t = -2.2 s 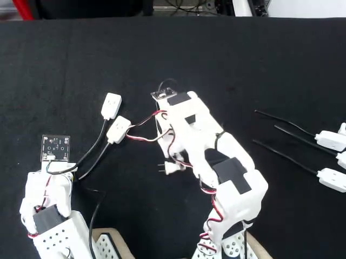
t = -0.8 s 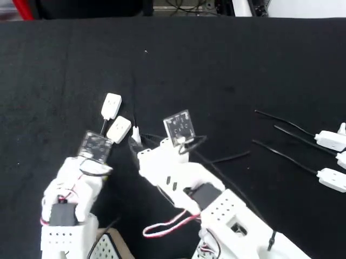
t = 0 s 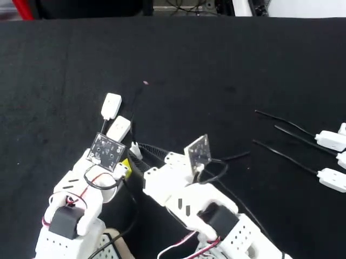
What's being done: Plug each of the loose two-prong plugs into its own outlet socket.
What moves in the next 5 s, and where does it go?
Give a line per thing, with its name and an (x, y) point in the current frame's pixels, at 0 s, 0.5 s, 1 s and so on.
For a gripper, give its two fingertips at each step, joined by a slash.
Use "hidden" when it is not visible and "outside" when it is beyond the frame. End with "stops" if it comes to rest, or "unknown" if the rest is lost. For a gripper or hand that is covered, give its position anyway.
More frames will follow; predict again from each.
white two-prong plug with black cord: (136, 150) (143, 149) (157, 138) hidden hidden hidden hidden hidden hidden hidden hidden
white outlet socket with black cord: (119, 129) (119, 129) (119, 129) (119, 129) (119, 129) (121, 134) (122, 147) hidden hidden hidden hidden
left gripper: (119, 158)/(128, 160) (118, 153)/(125, 155) (104, 152)/(111, 154) (96, 140)/(107, 143) (104, 128)/(122, 134) (112, 131)/(125, 138) (117, 139)/(132, 145) (125, 164)/(140, 175) (120, 159)/(133, 168) (114, 151)/(127, 160) (115, 154)/(128, 164)
right gripper: (129, 152)/(139, 145) (136, 150)/(147, 144) (149, 139)/(159, 133) (172, 137)/(183, 132) (190, 132)/(200, 129) stops

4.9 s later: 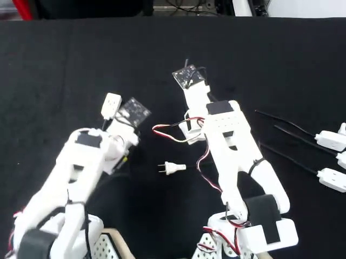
white outlet socket with black cord: hidden hidden (137, 168) hidden hidden hidden hidden hidden (129, 158) (129, 158) (138, 172)
left gripper: (114, 151)/(126, 160) (122, 167)/(134, 178) (117, 159)/(128, 167) (130, 168)/(143, 179) (133, 171)/(147, 183) (133, 172)/(148, 185) (131, 171)/(146, 184) (126, 165)/(140, 176) (120, 160)/(134, 169) (115, 152)/(129, 159) (114, 155)/(127, 161)

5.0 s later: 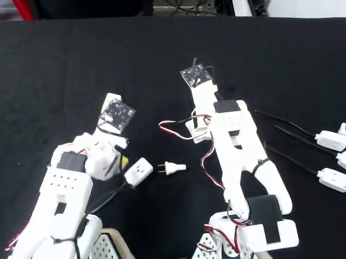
white outlet socket with black cord: (138, 172) hidden (134, 173) (131, 169) (126, 164) (121, 159) stops
left gripper: (114, 155)/(127, 161) (138, 180)/(152, 193) (130, 175)/(143, 187) (121, 169)/(134, 179) (113, 163)/(126, 171) (105, 156)/(118, 162) (76, 170)/(89, 171) (61, 175)/(69, 174) (65, 173)/(72, 173) (66, 173)/(73, 173) (68, 173)/(74, 173)
right gripper: (198, 131)/(207, 128) (200, 128)/(209, 125) (200, 128)/(209, 125) (198, 129)/(207, 126) (196, 131)/(205, 128) (193, 133)/(202, 129) (152, 146)/(161, 141) (130, 156)/(137, 150) (129, 156)/(136, 149) (127, 155)/(134, 149) (125, 154)/(132, 148)

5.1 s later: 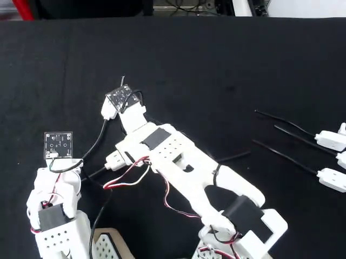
white outlet socket with black cord: (120, 158) (120, 158) (122, 159) (137, 155) (206, 137) (288, 134) (311, 138) stops
white outlet socket with black cord: (331, 140) (331, 140) (331, 140) (331, 140) (331, 140) hidden hidden (338, 135) stops
right gripper: (125, 154)/(132, 148) (124, 154)/(131, 148) (125, 156)/(132, 150) (140, 153)/(148, 146) (211, 135)/(218, 127) (296, 133)/(303, 126) (308, 137)/(316, 130) (240, 138)/(254, 137) (174, 164)/(187, 161) (168, 172)/(176, 163) (165, 165)/(175, 160)

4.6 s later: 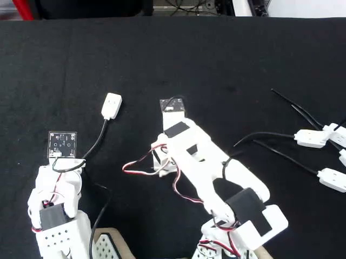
white two-prong plug with black cord: (170, 168) (168, 169) (170, 174) (170, 174) (173, 172) (173, 172) (173, 172) (173, 172) (176, 176) (181, 182) (185, 175)
right gripper: (167, 173)/(174, 163) (164, 163)/(175, 159) (194, 153)/(205, 152) (211, 166)/(217, 161) (215, 151)/(221, 148) (203, 131)/(211, 131) (197, 135)/(206, 135) (195, 147)/(203, 147) (195, 150)/(201, 151) (195, 150)/(201, 151) (193, 137)/(202, 138)

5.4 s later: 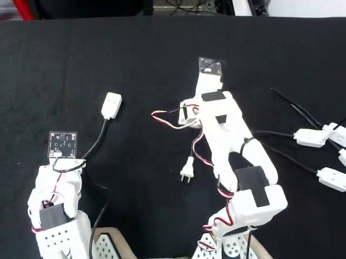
white two-prong plug with black cord: (188, 169) (188, 169) (188, 169) (187, 169) (187, 170) (191, 161) (198, 148) (201, 145) (203, 144) stops
right gripper: (192, 127)/(203, 128) (190, 146)/(203, 146) (188, 165)/(203, 164) (184, 165)/(197, 164) (182, 165)/(193, 164) (186, 158)/(196, 155) (191, 148)/(201, 142) (194, 147)/(203, 139) (197, 146)/(205, 138) stops

